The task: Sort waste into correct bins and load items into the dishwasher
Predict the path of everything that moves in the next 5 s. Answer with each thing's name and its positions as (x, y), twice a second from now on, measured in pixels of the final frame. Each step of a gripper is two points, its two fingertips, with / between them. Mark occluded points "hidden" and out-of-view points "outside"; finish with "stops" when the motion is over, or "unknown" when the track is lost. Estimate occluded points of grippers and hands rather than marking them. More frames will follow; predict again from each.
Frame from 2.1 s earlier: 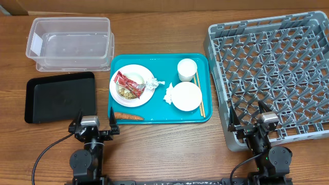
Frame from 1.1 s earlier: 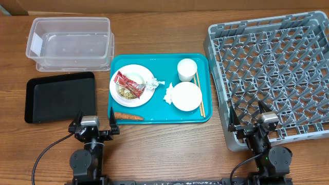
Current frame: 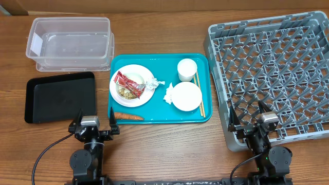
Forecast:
red snack wrapper: (130, 85) (130, 85) (130, 85) (130, 85) (130, 85) (130, 85) (132, 82) (111, 43) hidden hidden hidden
robot's left gripper: (83, 110)/(111, 108) (83, 110)/(111, 108) (82, 112)/(109, 108) (85, 101)/(112, 95) (96, 94)/(119, 84) (119, 90)/(135, 81) (131, 90)/(135, 88) (120, 54)/(120, 54) (79, 39)/(82, 38) (91, 44)/(103, 38) (142, 66)/(158, 70)
robot's right gripper: (231, 108)/(258, 102) (231, 108)/(258, 102) (240, 107)/(268, 104) (242, 93)/(273, 93) stops

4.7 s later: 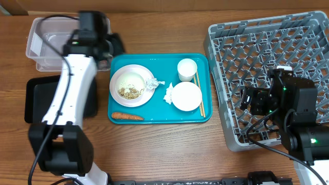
crumpled foil: (154, 84) hidden hidden hidden hidden hidden (90, 49) hidden (92, 48) stops
robot's left gripper: (113, 51)/(126, 47) (146, 71)/(162, 77) (147, 77)/(160, 84) (151, 83)/(158, 87) (153, 75)/(154, 75) (112, 37)/(112, 37) (71, 34)/(85, 29) (121, 64)/(135, 62) (154, 93)/(170, 92) (152, 98)/(168, 98) (155, 95)/(170, 95)

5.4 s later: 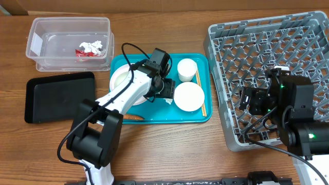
crumpled white napkin: (169, 94) (169, 94) hidden hidden hidden hidden hidden (74, 62) stops
white cup: (187, 69) (187, 69) (187, 69) (187, 69) (187, 69) (187, 69) (187, 69) (187, 69) (186, 69) (177, 59) (179, 44)
robot's left gripper: (158, 93)/(173, 94) (159, 94)/(173, 94) (161, 97)/(170, 97) (162, 91)/(162, 91) (104, 39)/(104, 39) (65, 37)/(78, 31) (73, 61)/(88, 54) (139, 49)/(158, 49) (170, 64)/(184, 66) (169, 64)/(169, 64) (174, 39)/(174, 39)
robot's right gripper: (240, 94)/(269, 94) (240, 94)/(269, 94) (240, 94)/(269, 94) (240, 94)/(269, 94) (240, 94)/(269, 94) (240, 94)/(269, 94) (240, 94)/(269, 94) (240, 95)/(269, 95) (240, 95)/(269, 95) (246, 91)/(277, 93) (215, 70)/(237, 63)

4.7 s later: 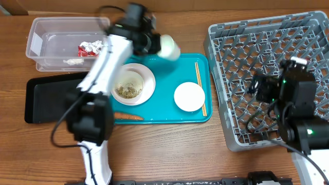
white cup: (168, 48) (187, 42) (202, 54) (203, 56) (219, 59) (257, 63) (296, 77) (307, 108) (298, 106) hidden hidden
robot's left gripper: (160, 46)/(160, 45) (180, 44)/(180, 44) (196, 56)/(196, 56) (200, 59)/(200, 59) (197, 60)/(202, 56) (151, 62)/(163, 58) (103, 54)/(119, 50) (101, 55)/(118, 51) (101, 55)/(118, 51) (109, 57)/(126, 53) (149, 73)/(166, 74)
robot's right gripper: (253, 75)/(285, 81) (203, 73)/(219, 59) (202, 73)/(214, 55) (204, 71)/(213, 58) (204, 72)/(212, 61) (223, 75)/(236, 73) (299, 83)/(315, 95) (305, 103)/(318, 116) (297, 93)/(316, 115) (276, 77)/(293, 92) (222, 84)/(242, 83)

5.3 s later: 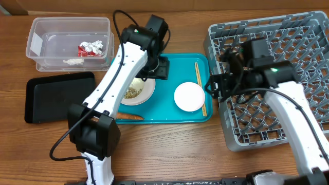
small pale pink bowl: (189, 97) (189, 91) (188, 86) (188, 82) hidden hidden (315, 44) hidden hidden (278, 52) (278, 52)
robot's left gripper: (147, 77)/(163, 77) (112, 71)/(129, 68) (110, 72)/(127, 68) (110, 72)/(127, 68) (110, 70)/(128, 66) (110, 70)/(128, 66) (110, 70)/(128, 66) (109, 70)/(128, 66) (108, 71)/(129, 66) (89, 80)/(109, 73) (74, 85)/(96, 76)
robot's right gripper: (206, 92)/(226, 87) (195, 102)/(210, 99) (202, 102)/(204, 101) (214, 69)/(214, 69) (312, 35)/(313, 35) outside (302, 58)/(306, 59) (277, 60)/(291, 63) (236, 59)/(256, 62) (193, 89)/(211, 85) (188, 93)/(203, 90)

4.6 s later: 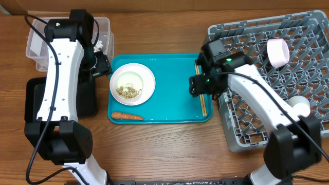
wooden chopstick: (199, 89) (199, 89) (199, 89) (196, 89) (193, 91) (208, 84) (225, 79) (229, 92) hidden hidden hidden
robot's left gripper: (88, 84)/(107, 77) (71, 86)/(94, 76) (85, 102)/(105, 95) (93, 104)/(112, 97) (94, 104)/(114, 97) (95, 102)/(115, 95) stops
robot's right gripper: (192, 94)/(209, 91) (187, 94)/(203, 90) (187, 98)/(203, 95) (188, 100)/(201, 97) (195, 100)/(195, 100) (196, 89)/(196, 89) (232, 93)/(232, 93) (231, 102)/(238, 100) (203, 73)/(215, 70) (187, 94)/(203, 89) (190, 99)/(206, 96)

